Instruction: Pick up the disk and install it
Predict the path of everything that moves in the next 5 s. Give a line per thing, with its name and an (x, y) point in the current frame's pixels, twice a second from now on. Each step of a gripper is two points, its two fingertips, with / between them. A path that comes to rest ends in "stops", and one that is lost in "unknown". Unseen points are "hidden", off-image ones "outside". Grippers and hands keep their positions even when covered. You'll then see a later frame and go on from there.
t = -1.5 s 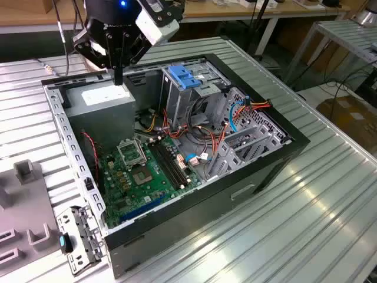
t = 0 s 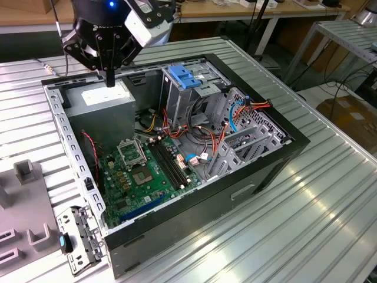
gripper: (111, 86)/(111, 86) (109, 86)/(108, 86) (106, 87)/(106, 87) (104, 88)/(103, 88) (101, 88)/(101, 89) (99, 89)/(98, 89) (96, 90)/(96, 90) (94, 91)/(94, 91) (92, 91)/(92, 91) (89, 92)/(88, 92) (86, 93)/(86, 93)

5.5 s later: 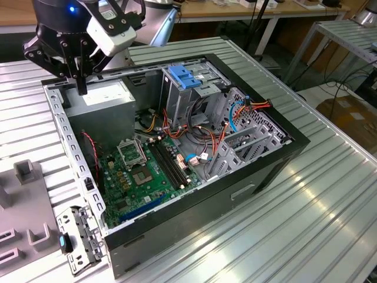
gripper: (84, 94)/(83, 94) (81, 94)/(81, 94) (78, 95)/(78, 95) (75, 96)/(75, 96) (73, 97)/(73, 97) (70, 98)/(70, 98) (68, 98)/(67, 98) (65, 99)/(65, 99) (63, 100)/(62, 100) (60, 101)/(60, 101) (55, 102)/(55, 102)

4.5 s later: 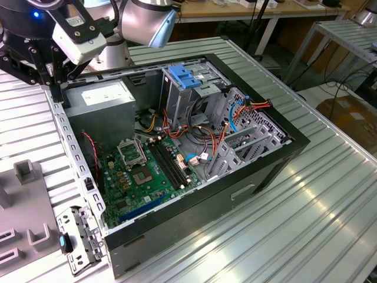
gripper: (60, 101)/(60, 101) (55, 102)/(55, 102) (52, 103)/(51, 103) (47, 105)/(46, 105) (42, 106)/(42, 106) (37, 108)/(36, 108) (24, 111)/(24, 111) (8, 111)/(8, 111) outside outside outside

